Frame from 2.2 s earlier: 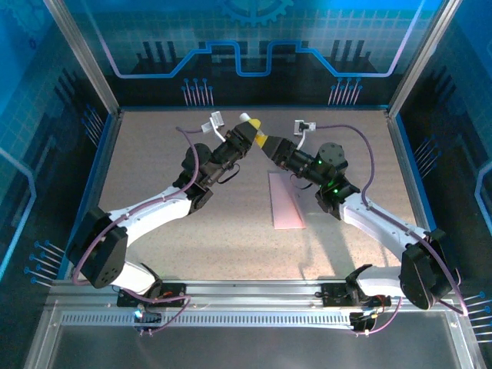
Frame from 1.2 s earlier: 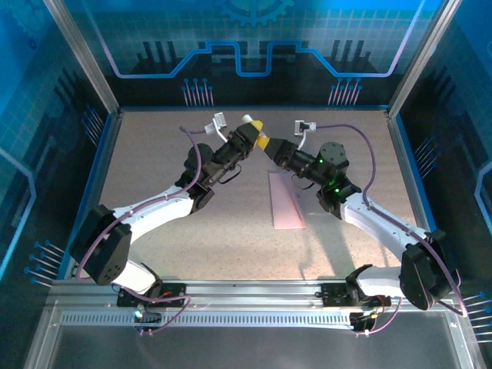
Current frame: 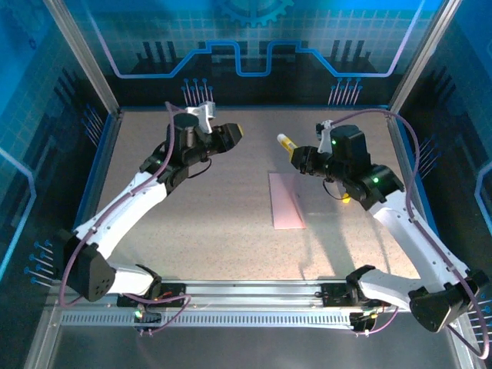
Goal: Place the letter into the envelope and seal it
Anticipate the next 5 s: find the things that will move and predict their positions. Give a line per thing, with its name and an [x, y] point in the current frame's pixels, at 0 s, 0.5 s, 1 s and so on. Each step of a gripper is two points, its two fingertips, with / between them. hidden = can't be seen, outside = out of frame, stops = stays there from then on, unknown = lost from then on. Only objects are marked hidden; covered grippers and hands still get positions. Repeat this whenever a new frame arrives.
yellow glue stick: [289, 146] [293, 176] [294, 187] [291, 192] [293, 194] [298, 193] [297, 195] [301, 194] [300, 198] [297, 194] [293, 190]
robot's left gripper: [232, 132]/[241, 129] [265, 181]/[266, 181] [275, 183]/[275, 183] [276, 189]/[276, 189] stops
robot's right gripper: [293, 155]/[298, 156] [294, 182]/[299, 182] [293, 192]/[299, 192] [288, 198]/[294, 197] [291, 199]/[297, 199] [298, 198]/[304, 198] [296, 200]/[301, 199] [300, 199]/[306, 198] [300, 202]/[305, 201] [297, 199]/[302, 197] [292, 193]/[297, 192]

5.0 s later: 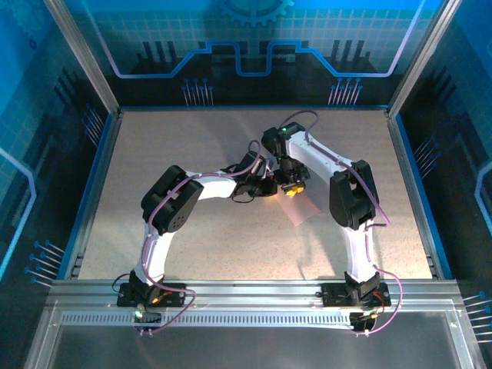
yellow glue stick: [293, 190] [296, 191] [300, 192] [303, 194] [303, 195] [303, 196] [301, 193] [298, 189] [299, 187] [302, 191] [305, 195]
robot's right gripper: [292, 193]/[297, 191] [291, 189]/[296, 188] [298, 196]/[303, 194] [302, 198]/[307, 197] [305, 202]/[309, 201] [304, 203]/[309, 201] [301, 199]/[306, 197] [298, 195]/[302, 194] [299, 192]/[304, 190] [305, 205]/[310, 204] [305, 202]/[310, 200]

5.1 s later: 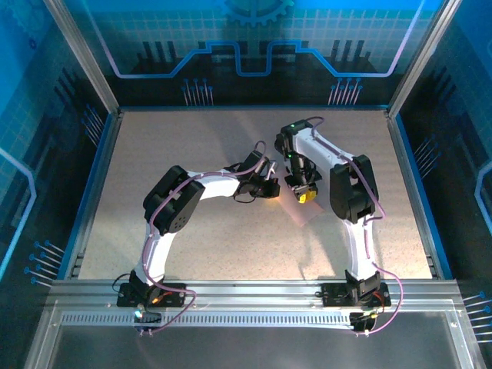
yellow glue stick: [305, 196] [299, 189] [296, 181] [298, 175] [287, 163] [267, 156] [256, 155] [250, 154] [247, 160] [262, 184] [267, 188]
robot's left gripper: [278, 193]/[278, 193] [278, 193]/[278, 193] [278, 193]/[278, 193] [270, 186]/[277, 187] [240, 158]/[256, 153] [249, 159]/[258, 147] [256, 158]/[261, 149] [258, 154]/[259, 150] [248, 158]/[250, 154] [267, 186]/[271, 183] [277, 193]/[280, 190]
robot's right gripper: [305, 201]/[310, 200] [299, 194]/[303, 193] [294, 189]/[298, 188] [297, 180]/[302, 179] [295, 172]/[300, 172] [264, 168]/[269, 168] [255, 168]/[259, 168] [255, 169]/[259, 168] [295, 161]/[298, 162] [312, 176]/[313, 176] [303, 179]/[304, 179]

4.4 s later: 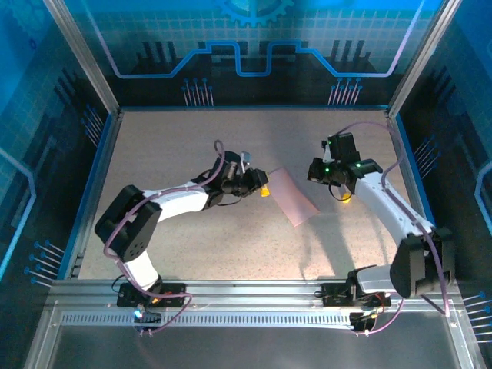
yellow glue stick: [261, 183] [266, 187] [271, 191] [273, 193] [273, 193] [272, 194] stops
robot's left gripper: [264, 182]/[268, 179] [277, 191]/[281, 189] [277, 193]/[281, 191] [277, 194]/[280, 191] [276, 193]/[280, 191] [274, 194]/[278, 192] stops
robot's right gripper: [311, 172]/[312, 172] [305, 179]/[305, 179] [300, 184]/[300, 184] [293, 195]/[293, 196] [291, 195]/[291, 195] [292, 194]/[292, 195] [288, 194]/[288, 194] [287, 192]/[287, 192] [283, 191]/[284, 192] [284, 192]/[284, 192] [288, 189]/[288, 189]

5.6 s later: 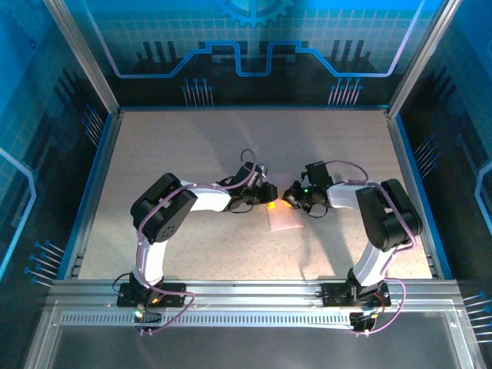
yellow glue stick: [268, 194] [261, 186] [254, 178] [247, 170] [244, 164] [241, 154] [240, 147] [240, 146] stops
robot's left gripper: [271, 195]/[276, 194] [268, 191]/[273, 190] [256, 167]/[261, 166] [249, 170]/[254, 169] [245, 164]/[250, 163] [245, 156]/[248, 155] [248, 144]/[249, 142] stops
robot's right gripper: [283, 200]/[283, 200] [280, 199]/[280, 199] [281, 199]/[282, 200] [282, 201]/[282, 201] [287, 187]/[287, 187] [269, 169]/[282, 174] [259, 162]/[266, 163] [245, 163]/[249, 164] [243, 162]/[246, 163] stops

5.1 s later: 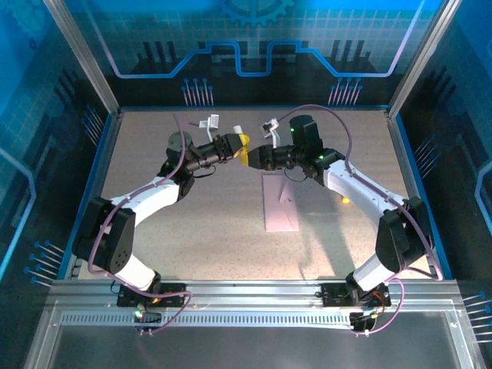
robot's left gripper: [248, 141]/[249, 139] [250, 145]/[252, 142] [250, 146]/[253, 144] [251, 142]/[253, 139] [255, 138]/[256, 136] [256, 138]/[257, 136] [255, 137]/[256, 136] [253, 136]/[256, 133] [248, 142]/[253, 139] [256, 139]/[259, 137] [253, 140]/[255, 138]
robot's right gripper: [242, 161]/[244, 161] [243, 163]/[248, 162] [245, 163]/[253, 161] [266, 156]/[276, 156] [254, 160]/[259, 162] [249, 157]/[252, 158] [247, 156]/[249, 157] [243, 154]/[248, 153] [245, 157]/[250, 155] [245, 159]/[259, 155] [260, 151]/[268, 152]

